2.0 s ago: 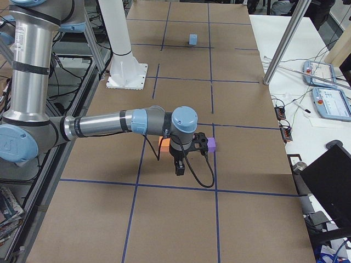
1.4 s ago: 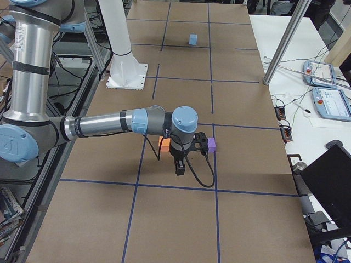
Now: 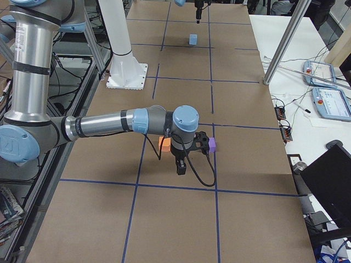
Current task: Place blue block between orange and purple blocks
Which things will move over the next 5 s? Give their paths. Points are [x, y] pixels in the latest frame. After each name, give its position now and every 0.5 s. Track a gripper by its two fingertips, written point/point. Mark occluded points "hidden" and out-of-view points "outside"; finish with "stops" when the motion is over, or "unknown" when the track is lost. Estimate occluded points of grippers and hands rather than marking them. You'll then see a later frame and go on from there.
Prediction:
light blue block: [193, 39] [193, 39] [194, 40] [195, 40] [197, 40] [195, 53] [193, 67] [192, 70] [191, 73] [190, 75] hidden
robot's left gripper: [197, 22]/[196, 26] [194, 32]/[194, 36] [191, 39]/[191, 44] [190, 40]/[190, 45] [192, 42]/[192, 44] [195, 51]/[195, 55] [189, 70]/[189, 74] [188, 74]/[188, 80] [194, 62]/[194, 69] [199, 36]/[198, 44] [203, 15]/[200, 21]
robot's right gripper: [176, 153]/[179, 172] [176, 153]/[179, 172] [176, 154]/[179, 172] [176, 154]/[179, 172] [175, 154]/[178, 172] [176, 154]/[179, 172] [176, 154]/[179, 172] [176, 154]/[179, 172] [177, 151]/[180, 169] [184, 140]/[187, 158] [194, 114]/[195, 130]

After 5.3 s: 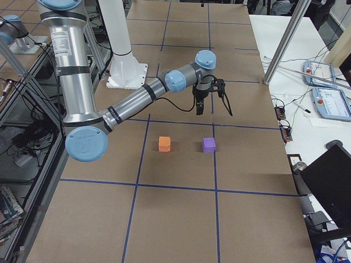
light blue block: hidden hidden hidden [190, 75] [190, 75] [191, 74] [194, 78] [197, 91] [193, 121] [191, 134] [191, 139]
robot's left gripper: [202, 4]/[199, 9] outside/[193, 0] stops
robot's right gripper: [198, 100]/[198, 114] [193, 77]/[192, 88] [191, 66]/[190, 75] [191, 66]/[191, 74] [189, 71]/[189, 79] [190, 74]/[190, 79] [194, 69]/[194, 74] [196, 88]/[197, 95] [192, 121]/[194, 128] [189, 137]/[190, 145] [189, 139]/[190, 150]

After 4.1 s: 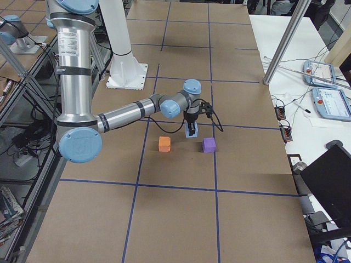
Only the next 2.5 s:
light blue block: [191, 130] [191, 135] [191, 141] [190, 144] hidden hidden
robot's right gripper: [190, 127]/[191, 135] [189, 140]/[190, 148] [189, 137]/[190, 150] [190, 136]/[192, 150] [183, 154]/[187, 172] [179, 159]/[182, 178]

